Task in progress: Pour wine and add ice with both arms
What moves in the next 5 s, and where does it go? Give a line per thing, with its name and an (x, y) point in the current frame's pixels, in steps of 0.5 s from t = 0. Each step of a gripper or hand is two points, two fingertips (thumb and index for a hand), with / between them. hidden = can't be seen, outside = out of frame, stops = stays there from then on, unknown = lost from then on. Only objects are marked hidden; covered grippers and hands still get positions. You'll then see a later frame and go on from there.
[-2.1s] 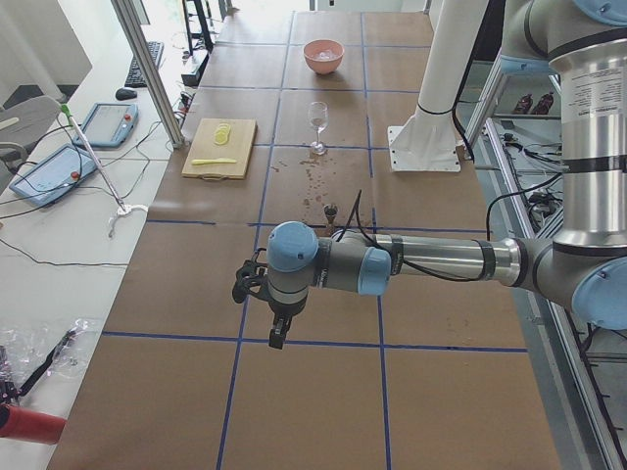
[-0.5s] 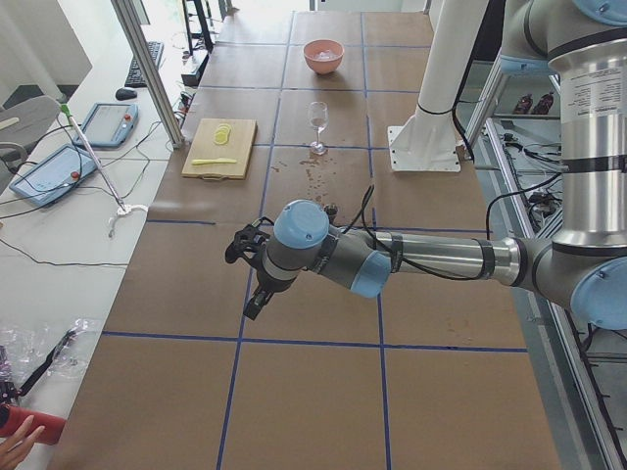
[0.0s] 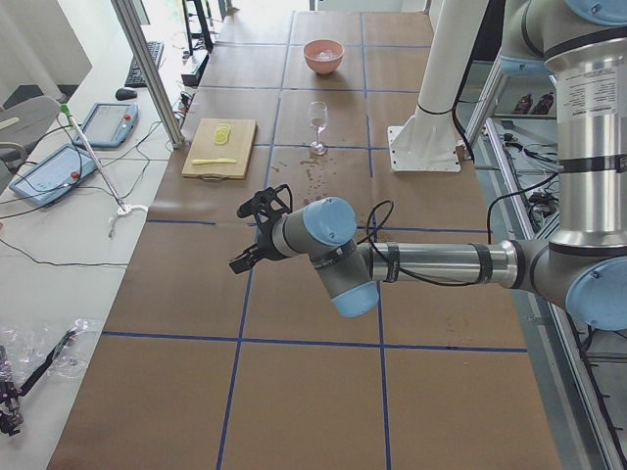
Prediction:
robot's left gripper: (234, 267)/(262, 246) (244, 214)/(266, 195) (266, 202)/(282, 183) (289, 204)/(302, 185) (313, 211)/(323, 193) (323, 219)/(331, 200) (326, 226)/(334, 208) (326, 226)/(332, 209) (325, 224)/(330, 212) stops

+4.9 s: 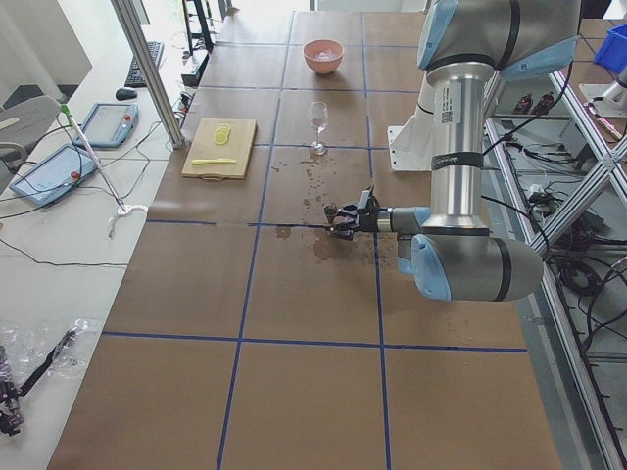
steel jigger: (330, 218) (325, 212) (320, 206) (315, 200) (314, 175) (313, 149) (312, 128) (313, 121) (314, 114) (313, 111) (313, 108)
robot's left gripper: (325, 227)/(329, 215) (325, 225)/(328, 217) (324, 219)/(326, 214) (311, 209)/(313, 205) (299, 172)/(301, 170) (298, 145)/(301, 143) (305, 133)/(308, 132) (309, 121)/(311, 121) (309, 116)/(311, 117) (308, 111)/(310, 113) (307, 108)/(308, 112)

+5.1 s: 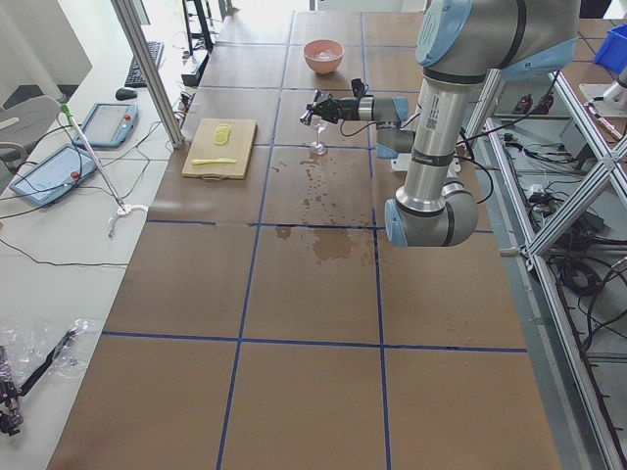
steel jigger: (312, 108) (312, 108) (311, 104) (308, 101) (307, 102) (307, 123) (314, 150) (320, 176) (326, 201) (323, 209) (321, 216)
robot's left gripper: (307, 108)/(308, 112) (305, 107)/(307, 112) (306, 104)/(307, 109) (306, 99)/(307, 104) (302, 97)/(303, 102) (302, 120)/(303, 124) (304, 153)/(305, 156) (316, 185)/(320, 185) (321, 204)/(325, 200) (318, 218)/(321, 214) (315, 224)/(318, 220)

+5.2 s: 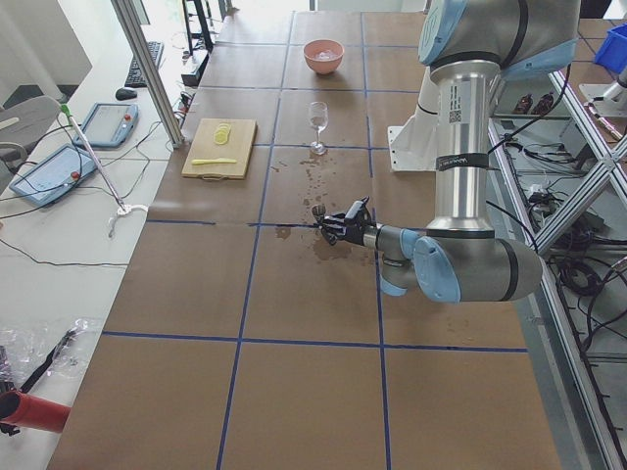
robot's left gripper: (314, 224)/(318, 220) (314, 224)/(317, 220) (314, 224)/(317, 220) (314, 222)/(317, 218) (314, 221)/(317, 217) (314, 221)/(317, 217) (315, 223)/(318, 219) (315, 224)/(318, 220) (313, 227)/(321, 216) (309, 226)/(321, 208) (307, 214)/(318, 195)

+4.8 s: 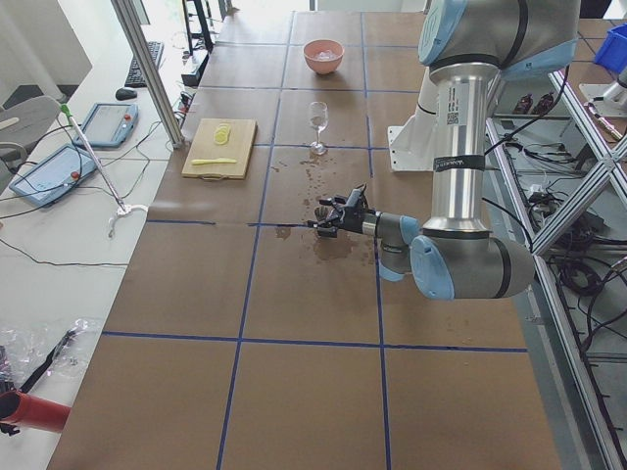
robot's left gripper: (308, 220)/(319, 201) (304, 201)/(316, 183) (273, 191)/(288, 176) (223, 212)/(243, 201) (176, 234)/(202, 219) (182, 295)/(208, 273) (249, 335)/(263, 301) (289, 355)/(300, 319) (286, 352)/(298, 316) (282, 349)/(295, 314) (277, 350)/(291, 315)
robot's right gripper: (323, 2)/outside (323, 2)/outside (323, 2)/outside (324, 2)/outside (324, 3)/outside (325, 3)/outside (325, 3)/outside (324, 1)/outside (321, 10)/(318, 4) (322, 35)/(319, 27) (325, 53)/(321, 45)

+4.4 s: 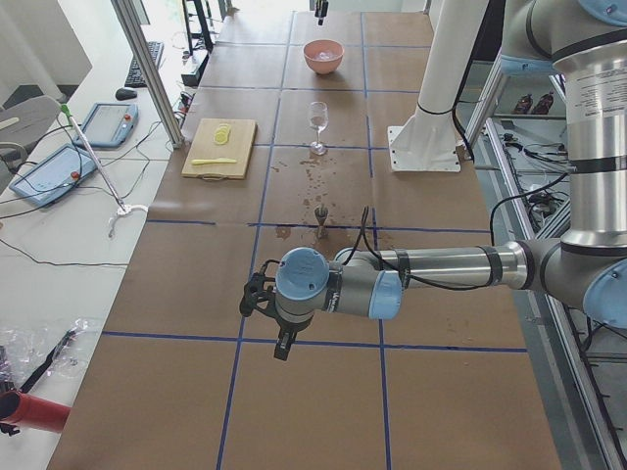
hand on the right: outside outside outside outside (534, 333)/(532, 342) (527, 300)/(526, 308) (515, 246)/(515, 254) outside outside outside outside
robot's right gripper: (321, 29)/(318, 21) (325, 50)/(321, 42) (325, 58)/(320, 51) (327, 60)/(320, 55) (327, 58)/(319, 53) (327, 58)/(319, 53) (327, 58)/(319, 54) (327, 59)/(320, 55) (326, 59)/(322, 57) (324, 55)/(321, 53) (314, 47)/(311, 45)

